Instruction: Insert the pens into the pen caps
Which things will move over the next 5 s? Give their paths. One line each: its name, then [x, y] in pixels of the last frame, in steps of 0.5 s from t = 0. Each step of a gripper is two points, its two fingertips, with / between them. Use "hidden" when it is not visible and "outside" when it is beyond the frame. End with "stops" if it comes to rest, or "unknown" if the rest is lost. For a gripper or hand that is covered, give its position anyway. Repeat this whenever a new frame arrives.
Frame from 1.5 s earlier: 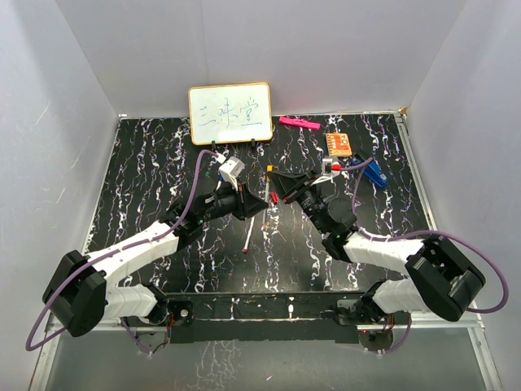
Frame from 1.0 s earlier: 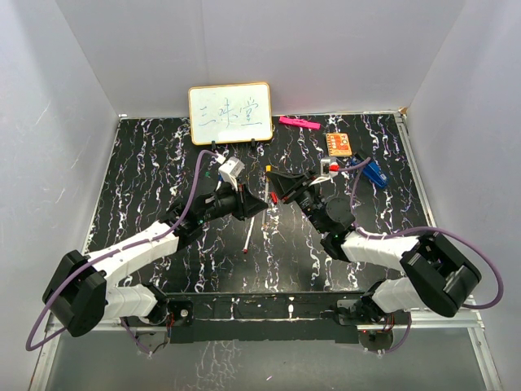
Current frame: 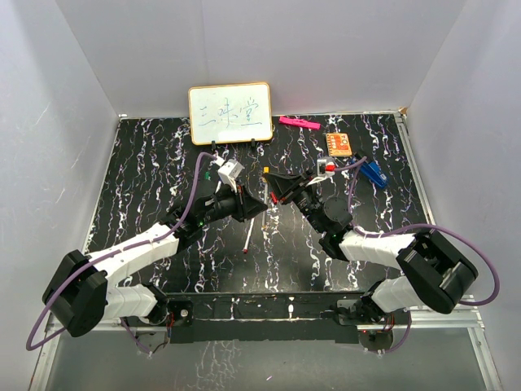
white pen with yellow end: [265, 201] [264, 201] [263, 200] [261, 199] [259, 197] [252, 171] [241, 177] [246, 188] [257, 201] [262, 202] [263, 198]
yellow pen cap: [266, 173] [264, 175] [262, 177] [262, 177] [261, 176] [249, 148] [240, 154] [249, 167] [264, 179] [268, 180] [267, 176]
robot's left gripper: [266, 205]/[268, 206] [264, 203]/[266, 204] [265, 200]/[266, 200] [263, 198]/[264, 199] [259, 196]/[260, 197] [252, 168]/[254, 169] [242, 174]/[244, 175] [250, 188]/[252, 190] [260, 200]/[261, 201] [263, 202]/[263, 203] [264, 197]/[265, 198]
robot's right gripper: [266, 172]/[268, 171] [265, 173]/[267, 173] [262, 177]/[264, 176] [261, 178]/[263, 178] [260, 179]/[262, 178] [252, 212]/[252, 212] [252, 196]/[276, 190] [259, 175]/[281, 164] [254, 179]/[267, 171] [257, 176]/[261, 173] [255, 173]/[258, 171]

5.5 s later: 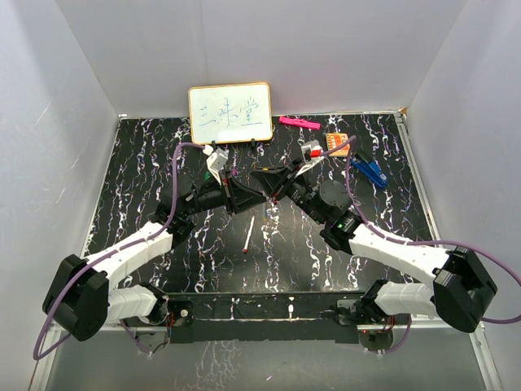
white pen with yellow end: [265, 196] [261, 194] [252, 194] [243, 193] [238, 193] [237, 191] [237, 191] [237, 191] hidden [237, 191] [237, 191]
yellow pen cap: [265, 174] [262, 171] hidden hidden [244, 173] hidden hidden hidden hidden [241, 174] [241, 174]
robot's left gripper: [265, 195]/[266, 197] [262, 192]/[262, 193] [250, 198]/[251, 198] [241, 189]/[243, 190] [238, 191]/[240, 191] [235, 189]/[240, 189] [233, 184]/[243, 185] [234, 199]/[243, 202] [242, 222]/[251, 226] [245, 230]/[254, 234] [244, 231]/[253, 235]
robot's right gripper: [253, 171]/[255, 169] [251, 173]/[266, 167] [266, 164]/[292, 162] [276, 176]/[306, 180] [279, 181]/[308, 185] [279, 183]/[309, 187] [280, 184]/[309, 186] [287, 185]/[317, 188] [302, 179]/[331, 187] [301, 186]/[330, 193] [307, 185]/[336, 193]

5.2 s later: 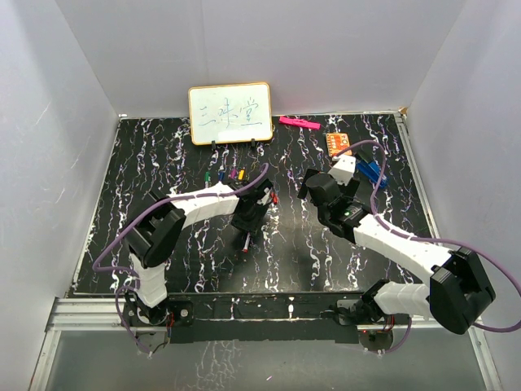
white pen with red end: [248, 235] [248, 235] [248, 234] [246, 234] [243, 235] [237, 236] [239, 238] stops
robot's left gripper: [244, 231]/[253, 235] [244, 228]/[252, 232] [246, 230]/[251, 232] [248, 233]/[250, 234] [245, 233]/[247, 234] [237, 226]/[239, 227] [241, 237]/[242, 238] stops
robot's right gripper: [308, 184]/[337, 192] [308, 185]/[337, 193] [307, 185]/[337, 193] [307, 185]/[336, 193] [302, 188]/[329, 193] [288, 193]/[311, 192] [270, 195]/[290, 190] [266, 197]/[280, 192] [267, 197]/[279, 193] [270, 196]/[280, 193] [271, 194]/[277, 193]

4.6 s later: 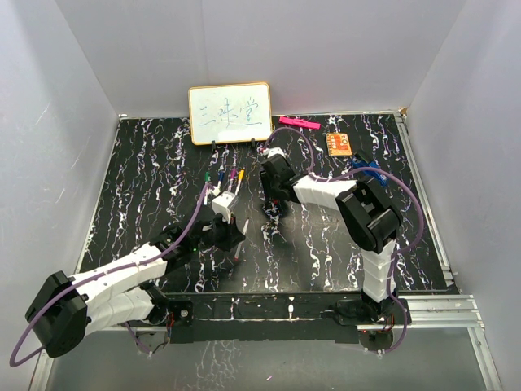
white pen with red end: [242, 239] [240, 239] [240, 239] [239, 238] [239, 235] [251, 226] [264, 218] [274, 210] [276, 206] [276, 204] [277, 201]
red pen cap: [274, 197] [274, 197] [274, 197] hidden [274, 200] [277, 181] [279, 165] [279, 165] [278, 166] [277, 168] [277, 171]
robot's left gripper: [244, 236]/[245, 237] [242, 235]/[244, 236] [241, 234]/[243, 235] [241, 233]/[242, 234] [241, 232]/[243, 233] [250, 225]/[252, 226] [266, 215]/[267, 216] [277, 207]/[278, 208] [278, 202]/[279, 203] stops
robot's right gripper: [269, 195]/[279, 192] [271, 194]/[277, 193] [272, 195]/[276, 194] [272, 200]/[275, 199] [274, 199]/[275, 199] [273, 173]/[275, 172] [279, 163]/[281, 163] [281, 159]/[282, 159] [278, 162]/[279, 161] [277, 165]/[278, 164] [277, 166]/[279, 165]

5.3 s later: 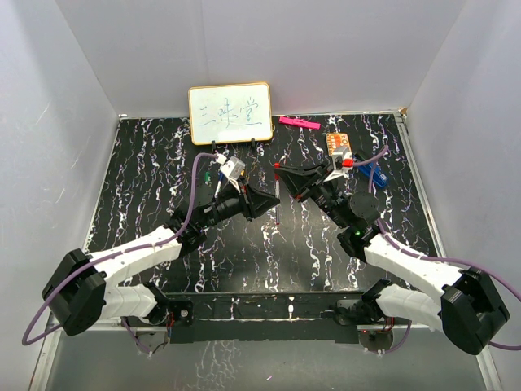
white pen with red end: [278, 200] [274, 199] [273, 198] [269, 192] [267, 189] [263, 190] [260, 190] [257, 187] [255, 187] [251, 188] [248, 190]
red pen cap: [277, 171] [274, 175] [272, 176] [268, 171] [264, 169] [260, 169] [256, 169] [254, 167] [255, 168] [253, 169] [253, 172]
robot's left gripper: [279, 199]/[280, 200] [275, 196]/[276, 197] [273, 192]/[274, 192] [269, 184]/[270, 185] [267, 182]/[268, 183] [264, 184]/[265, 184] [258, 184]/[260, 184] [256, 181]/[258, 182] [255, 182]/[257, 182] [251, 182]/[253, 182] [249, 185]/[250, 185]
robot's right gripper: [277, 167]/[278, 166] [275, 171]/[276, 170] [272, 174]/[273, 173] [268, 169]/[269, 168] [264, 168]/[265, 167] [258, 171]/[260, 170] [255, 168]/[257, 167] [255, 175]/[264, 172] [269, 164]/[279, 161] [273, 173]/[283, 171] [275, 173]/[285, 171]

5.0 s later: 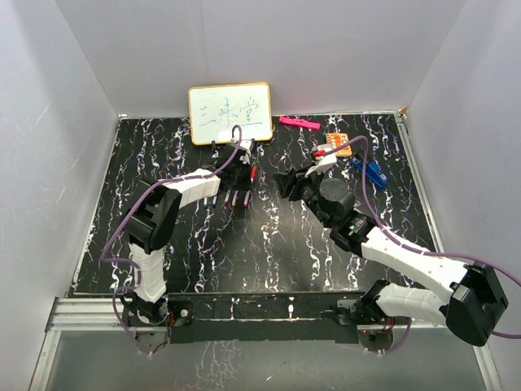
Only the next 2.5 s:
robot's left gripper: [249, 185]/[250, 185] [247, 186]/[249, 186] [244, 185]/[252, 186] [230, 154]/[245, 155] [185, 163]/[209, 160] [169, 173]/[196, 168]
robot's right gripper: [275, 173]/[285, 171] [276, 173]/[286, 170] [276, 173]/[286, 170] [287, 172]/[300, 171] [338, 170]/[349, 175] [330, 168]/[355, 179]

